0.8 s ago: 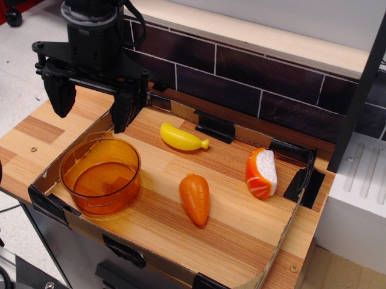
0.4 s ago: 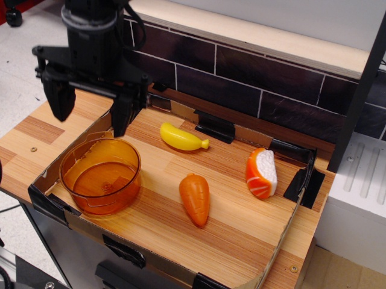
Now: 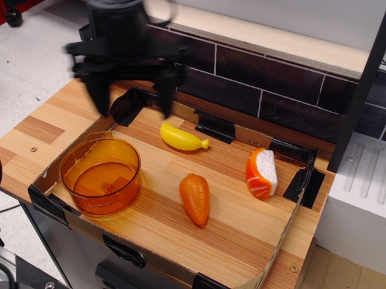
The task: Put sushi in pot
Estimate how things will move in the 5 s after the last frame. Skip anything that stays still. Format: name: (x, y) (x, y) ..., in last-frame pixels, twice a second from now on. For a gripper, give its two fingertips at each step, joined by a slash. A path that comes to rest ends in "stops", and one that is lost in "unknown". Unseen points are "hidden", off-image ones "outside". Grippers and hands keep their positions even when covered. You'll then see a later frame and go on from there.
orange and white salmon sushi: (261, 173) (261, 173) (261, 173) (261, 173) (261, 173) (261, 167) (206, 149) (136, 128) (88, 123) (88, 142) (103, 161)
black robot gripper: (104, 115)/(166, 117) (180, 136)/(240, 132) (224, 148)/(280, 142) (240, 166)/(291, 161) (240, 175)/(283, 171) (241, 173)/(280, 169) (184, 155)/(225, 150) (113, 136)/(155, 129) (65, 131)/(108, 124) (67, 150)/(107, 146) (66, 159)/(114, 156)

